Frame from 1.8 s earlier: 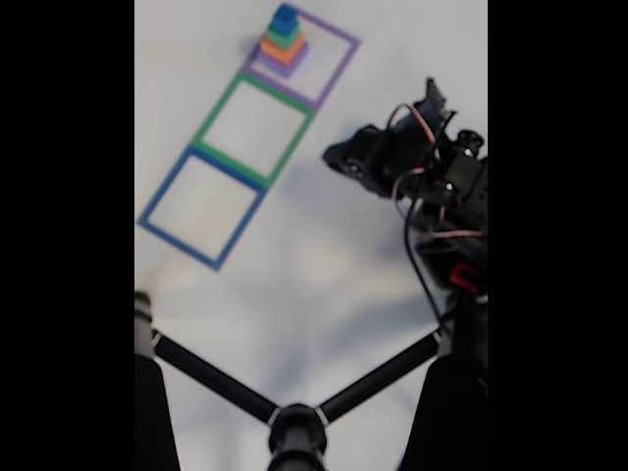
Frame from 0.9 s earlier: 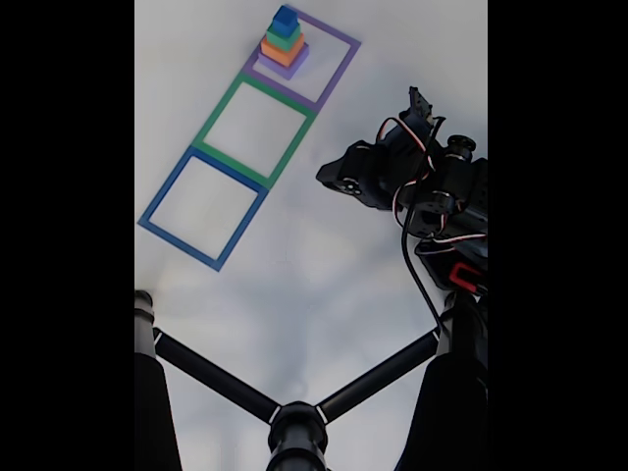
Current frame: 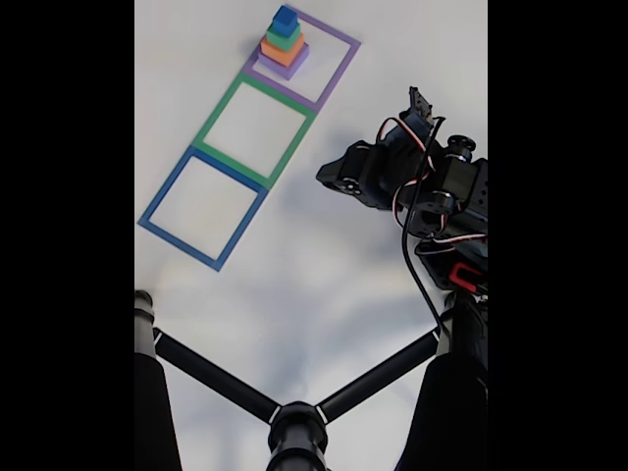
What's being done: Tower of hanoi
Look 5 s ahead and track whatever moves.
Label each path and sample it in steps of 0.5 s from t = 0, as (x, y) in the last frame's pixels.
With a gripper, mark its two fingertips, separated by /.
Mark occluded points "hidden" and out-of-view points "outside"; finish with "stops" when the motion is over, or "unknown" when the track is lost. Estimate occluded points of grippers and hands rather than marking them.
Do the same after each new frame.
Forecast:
black robot gripper: (317, 179)/(320, 173) (317, 176)/(320, 170) (319, 147)/(322, 141) (338, 86)/(339, 81) (355, 61)/(370, 51) (339, 46)/(367, 28) (299, 38)/(341, 12) (277, 36)/(323, 5) (266, 36)/(311, 4) (255, 36)/(298, 4) (258, 35)/(296, 8)

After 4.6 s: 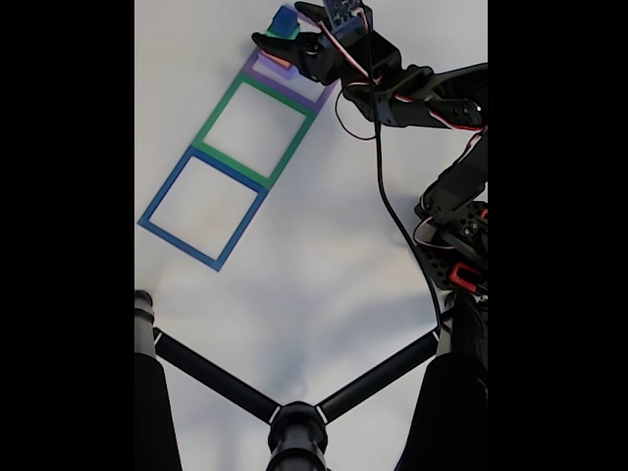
small blue cube: (286, 21) (286, 21) (286, 21) (286, 21) (286, 22) (296, 30) (321, 47) (347, 63) (325, 89) (290, 116) (285, 124)
black robot gripper: (253, 36)/(295, 4) (260, 35)/(296, 9) (266, 33)/(296, 14) (268, 29)/(294, 13) (268, 27)/(292, 11) (280, 34)/(302, 19) (306, 54)/(327, 37) (332, 74)/(352, 55) (310, 97)/(328, 78) (276, 122)/(292, 102) (271, 130)/(286, 110)

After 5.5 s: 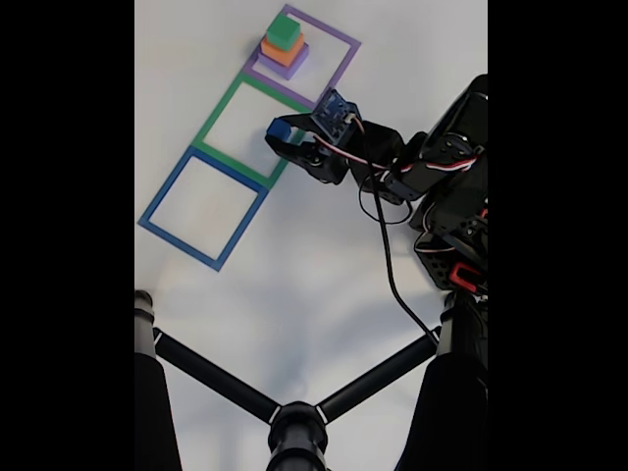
small blue cube: (279, 132) (268, 130) stops
black robot gripper: (266, 137)/(279, 119) (255, 134)/(269, 116) (252, 132)/(266, 113) (240, 138)/(263, 104) (269, 83)/(281, 68) (317, 39)/(324, 29) (332, 18)/(350, 4) (301, 25)/(338, 0) (272, 28)/(319, 0) (265, 44)/(313, 9) (258, 48)/(305, 14)

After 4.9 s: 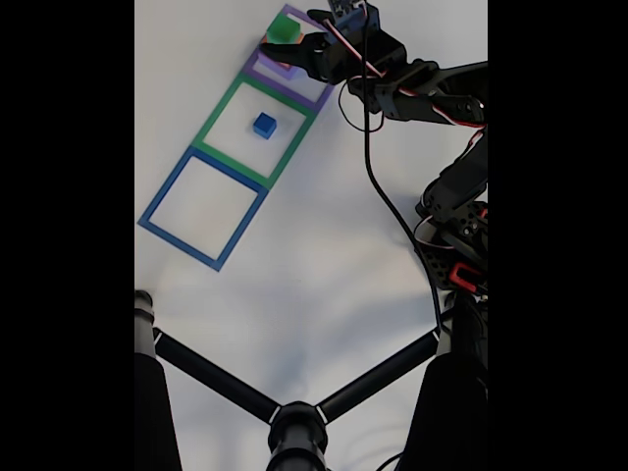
green block: (284, 32) (284, 32) (283, 32) (281, 32) (281, 32) (276, 15) (317, 25) (291, 76) (238, 150) (212, 187) (210, 200)
black robot gripper: (260, 47)/(307, 13) (249, 52)/(294, 17) (254, 46)/(293, 17) (258, 41)/(291, 17) (263, 38)/(290, 19) (258, 26)/(284, 6) (298, 41)/(324, 18) (275, 96)/(298, 67) (227, 169)/(241, 135) (200, 203)/(209, 171) (198, 215)/(205, 184)

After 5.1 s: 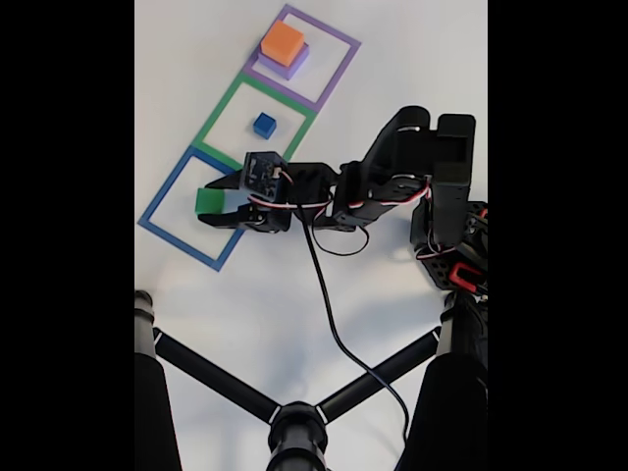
black robot gripper: (198, 217)/(205, 186) (198, 225)/(205, 186) (189, 219)/(198, 174) (209, 175)/(219, 140) (276, 127)/(283, 108) (287, 127)/(304, 99) (265, 141)/(291, 103) (256, 143)/(283, 104) (251, 142)/(277, 104) (253, 140)/(275, 111) (253, 134)/(272, 110)

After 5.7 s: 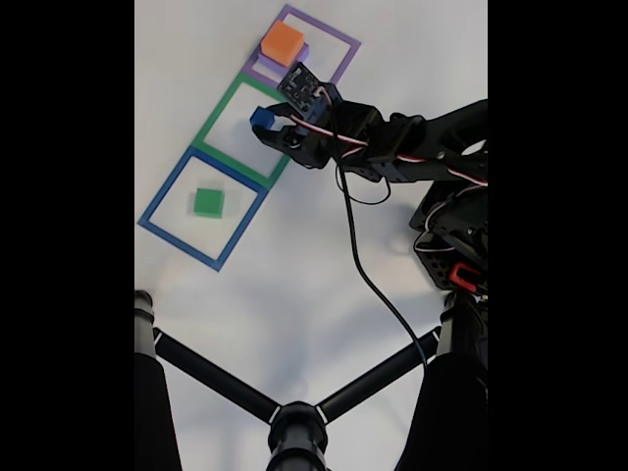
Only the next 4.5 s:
small blue cube: (262, 120) (268, 117) (289, 132) (243, 154) (207, 171) (205, 179) (206, 189) (209, 196) stops
black robot gripper: (252, 127)/(267, 108) (261, 130)/(276, 108) (282, 149)/(295, 121) (236, 169)/(246, 141) (200, 184)/(209, 157) (199, 192)/(207, 166) (200, 201)/(206, 176) (203, 208)/(209, 184) (204, 212)/(210, 186) (203, 215)/(209, 186)

